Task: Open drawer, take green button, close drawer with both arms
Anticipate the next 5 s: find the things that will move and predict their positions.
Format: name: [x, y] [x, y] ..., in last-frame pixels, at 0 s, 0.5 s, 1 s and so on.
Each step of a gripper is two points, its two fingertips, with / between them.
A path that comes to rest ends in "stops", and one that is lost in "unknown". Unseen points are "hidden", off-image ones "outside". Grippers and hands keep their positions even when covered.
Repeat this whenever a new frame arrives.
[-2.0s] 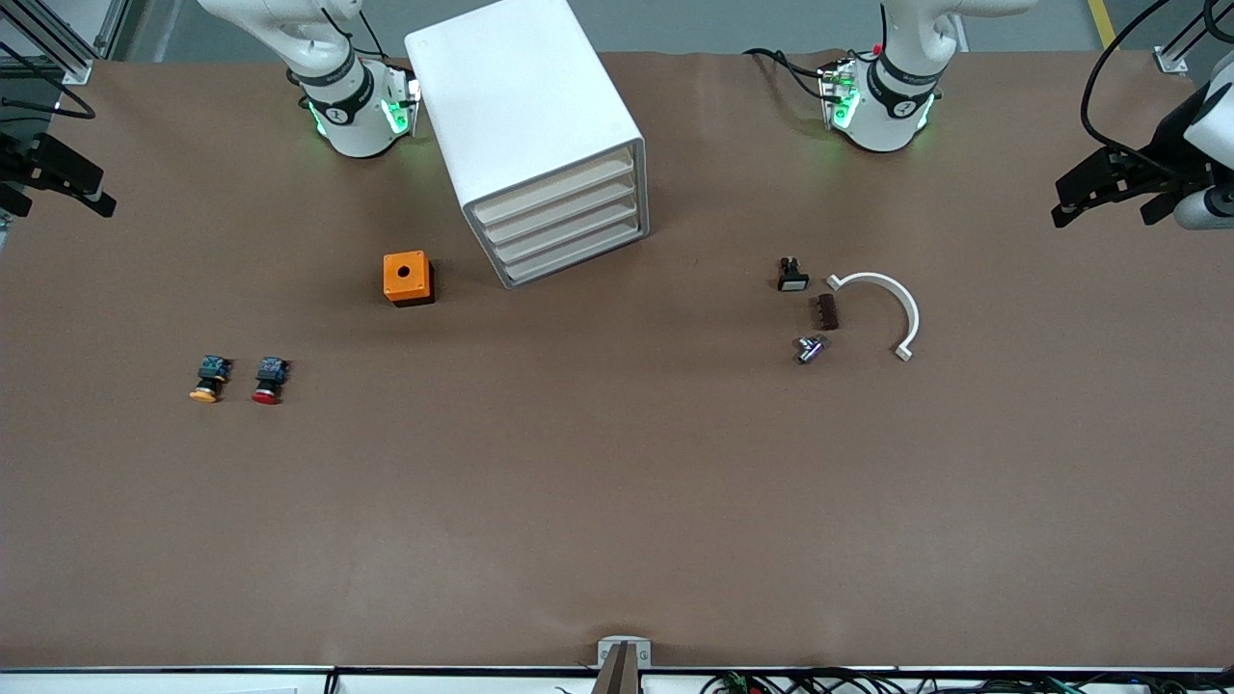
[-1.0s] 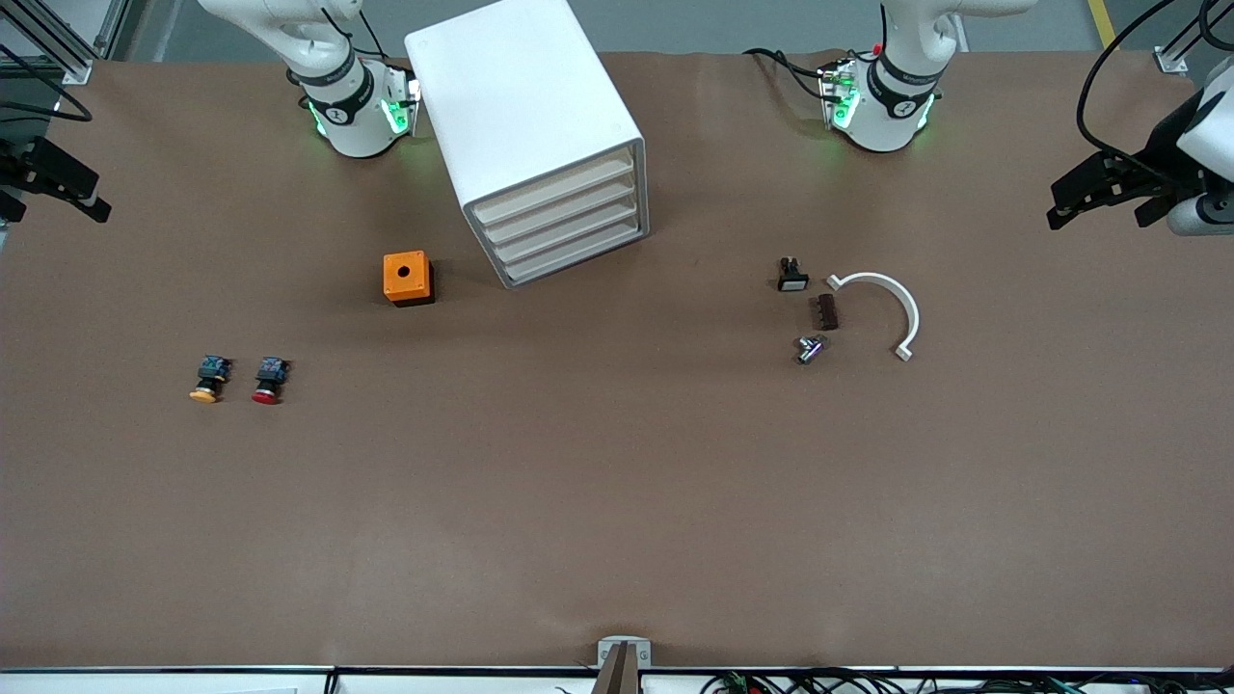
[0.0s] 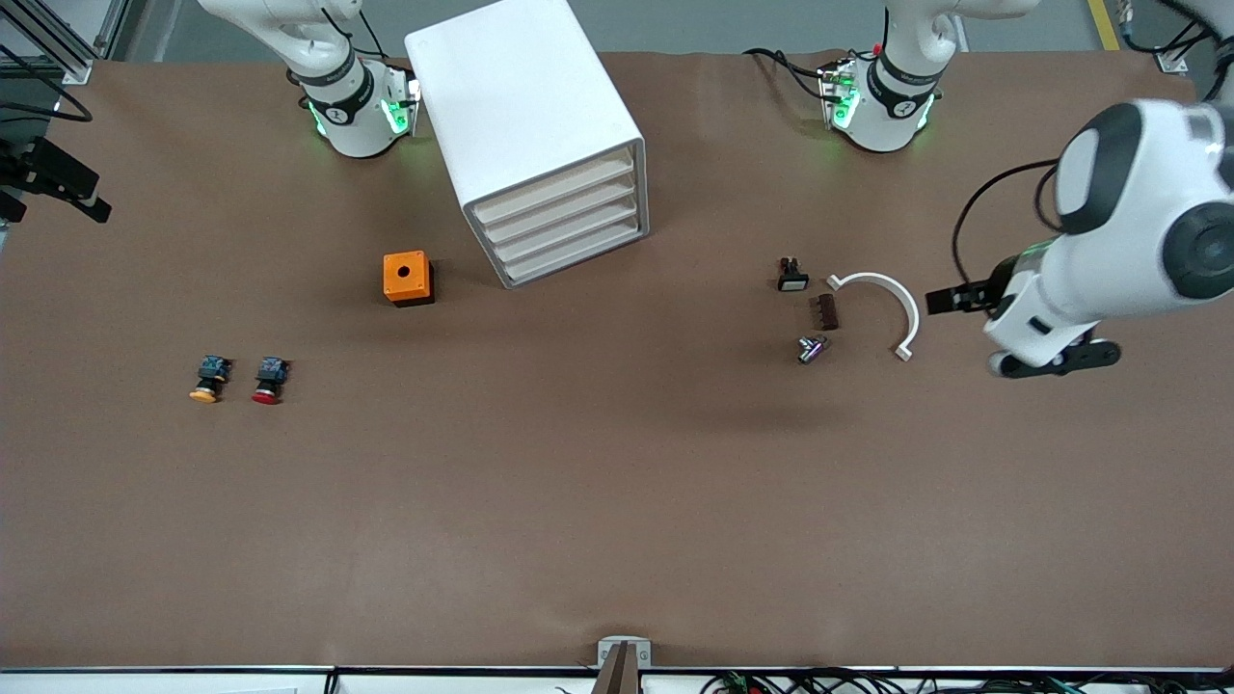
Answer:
robot's left gripper: [932, 307]/[998, 296] [854, 345]/[909, 317] [778, 357]/[814, 312] [705, 349]/[721, 298] [661, 328]/[668, 281] [628, 294]/[631, 252] [620, 265]/[622, 246] [609, 239]/[611, 221] [606, 224]/[606, 207] [604, 209]/[604, 200] [607, 212]/[607, 208]
robot's right gripper: [25, 215]/[104, 216] [23, 215]/[103, 216] [20, 217]/[100, 218] [20, 217]/[100, 218] [19, 217]/[99, 218] [15, 215]/[94, 217] [15, 215]/[94, 217] [10, 212]/[90, 215] [17, 219]/[94, 223] [59, 265]/[130, 268] [58, 286]/[131, 286]

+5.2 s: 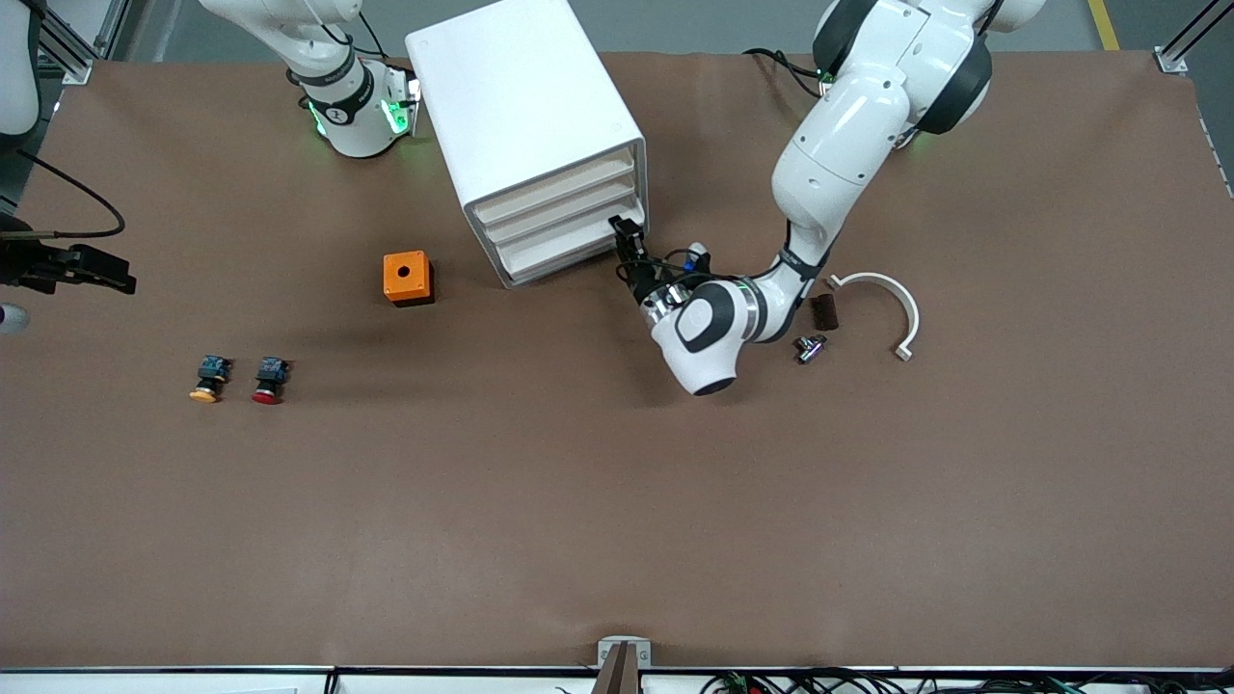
white drawer: [544, 185] [561, 222] [571, 239] [573, 243] stops
green push button: hidden [579, 230] [588, 245] [589, 248] [589, 251] [590, 254] [590, 254] [590, 254] [590, 254] [590, 254] [585, 275]
robot's left gripper: [612, 221]/[612, 217] [633, 256]/[632, 252] [643, 274]/[643, 270] [653, 291]/[653, 278] [676, 331]/[681, 294] [708, 352]/[733, 306] [745, 409]/[781, 370] [760, 437]/[800, 398] [754, 436]/[796, 400] [743, 437]/[788, 404] [727, 432]/[774, 403]
robot's right gripper: [55, 286]/[130, 286] [97, 277]/[166, 289] [220, 263]/[281, 287] [366, 252]/[420, 284] [436, 254]/[485, 288] [525, 258]/[571, 289] [557, 254]/[601, 282] [564, 255]/[607, 282] [569, 250]/[612, 276] [576, 246]/[615, 269] [589, 249]/[609, 261]

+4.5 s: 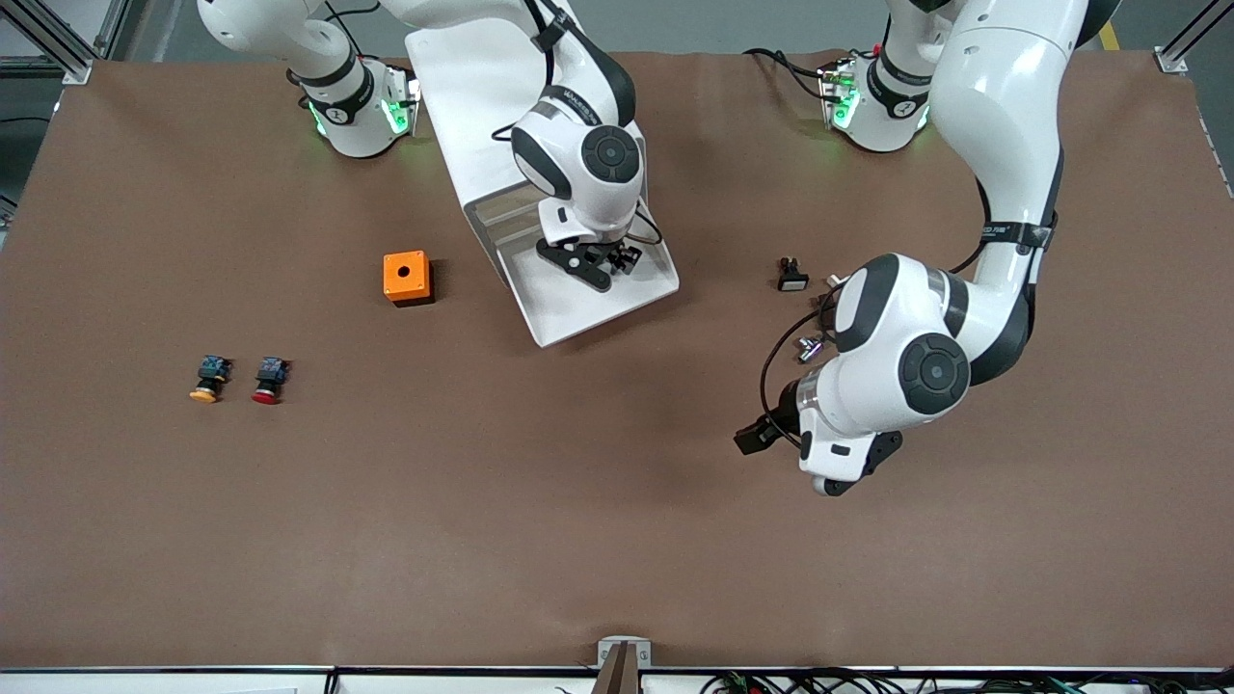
white drawer: [577, 251] [577, 251] [577, 251] [577, 251] [577, 251] [577, 251] [575, 247] [570, 238] [560, 220] [549, 194] [540, 175]
green push button: [590, 254] [584, 277] [578, 300] [526, 342] [406, 387] [353, 393] [340, 383] [331, 375] [316, 378] [318, 378] [326, 378]
robot's left gripper: [742, 437]/[787, 404] [724, 430]/[772, 401] [700, 409]/[748, 384] [674, 398]/[720, 372] [644, 377]/[690, 352] [618, 355]/[665, 332] [604, 339]/[651, 319] [589, 321]/[635, 302] [577, 309]/[621, 287] [558, 288]/[601, 265] [543, 271]/[585, 246]
robot's right gripper: [577, 247]/[614, 268] [590, 249]/[610, 261] [593, 274]/[615, 286] [517, 336]/[541, 345] [390, 377]/[415, 383] [351, 382]/[375, 387] [321, 377]/[344, 381] [325, 366]/[347, 371] [306, 369]/[329, 373] stops

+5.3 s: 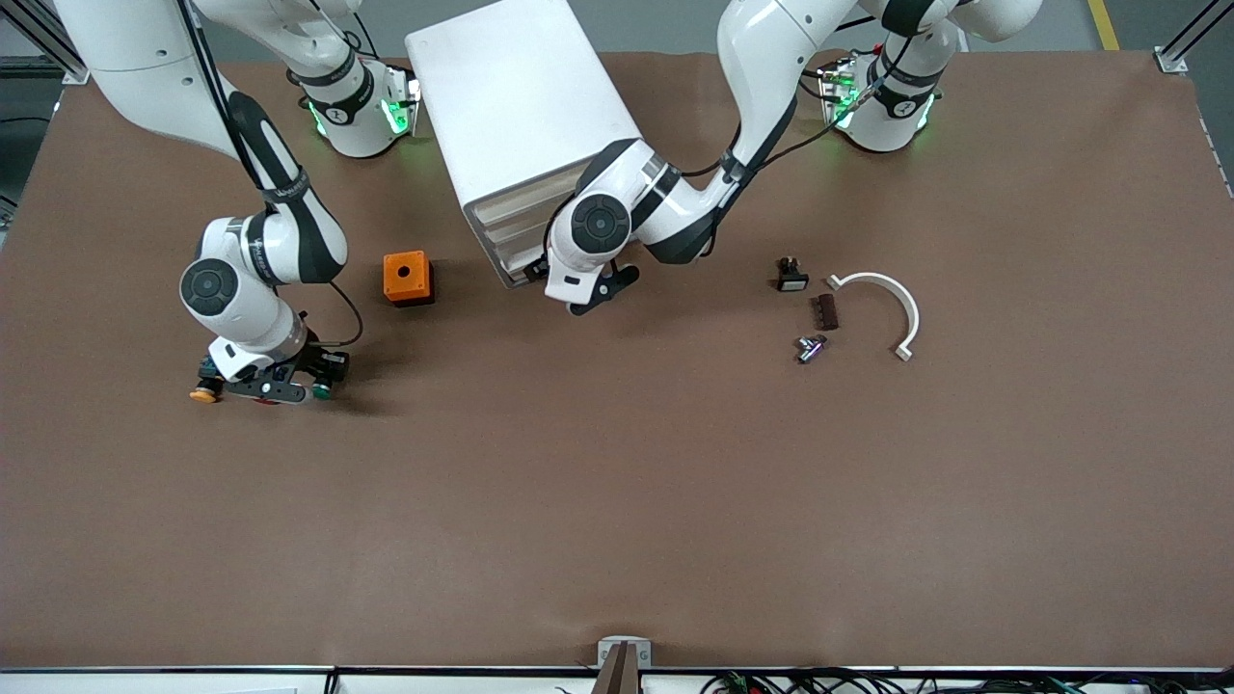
robot's left gripper: [539, 267]/[580, 241] [542, 268]/[583, 242] [557, 278]/[599, 253] [549, 266]/[590, 240] [545, 266]/[585, 238] [576, 332]/[617, 301] [660, 374]/[706, 338] [771, 344]/[831, 316] [881, 303]/[946, 283] [1006, 253]/[1077, 246] [1058, 240]/[1126, 238]
robot's right gripper: [315, 372]/[337, 375] [315, 375]/[337, 378] [309, 375]/[341, 380] [296, 374]/[344, 381] [268, 358]/[320, 366] [212, 311]/[272, 316] [125, 260]/[194, 266] [103, 257]/[174, 263] [93, 265]/[167, 270] [78, 253]/[154, 258] [43, 221]/[125, 227]

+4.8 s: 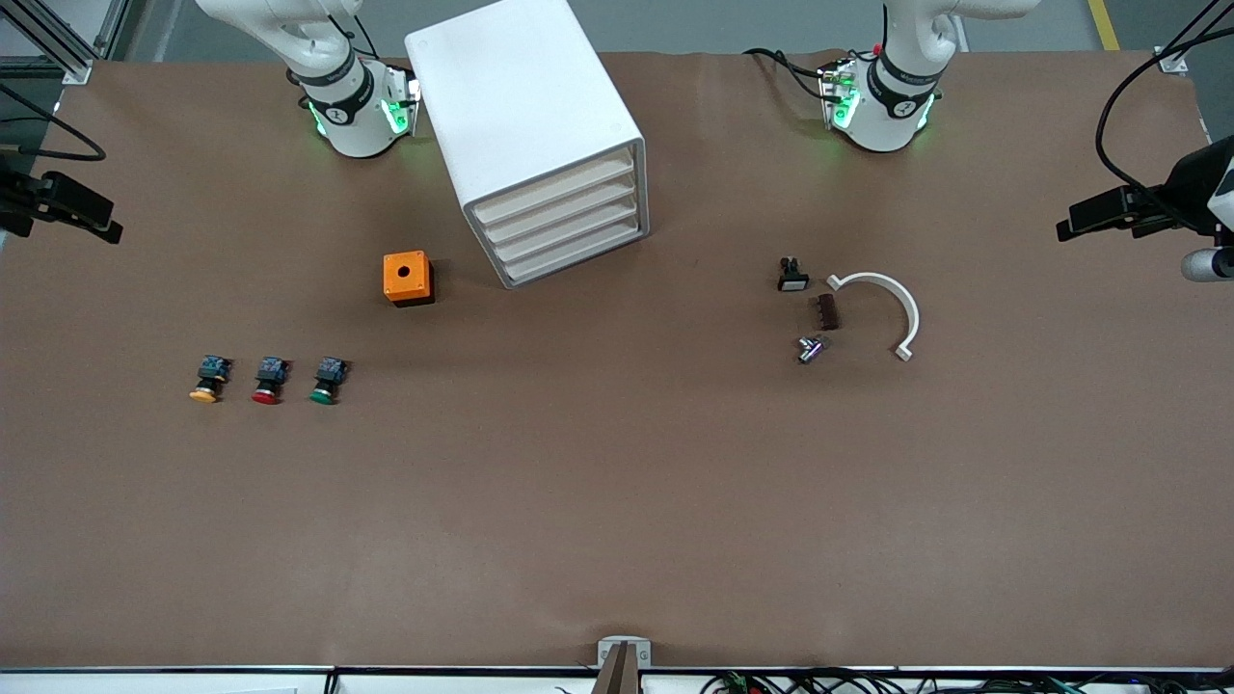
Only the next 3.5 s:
robot's left gripper: [1059, 235]/[1128, 231] [1047, 249]/[1116, 247] [1038, 262]/[1107, 260] [1042, 268]/[1112, 265] [1032, 286]/[1103, 286] [1048, 277]/[1127, 275] [1077, 230]/[1159, 227] [1077, 219]/[1160, 217]
robot's right gripper: [34, 230]/[117, 236] [42, 217]/[123, 222] [46, 204]/[126, 206] [48, 192]/[127, 193] stops

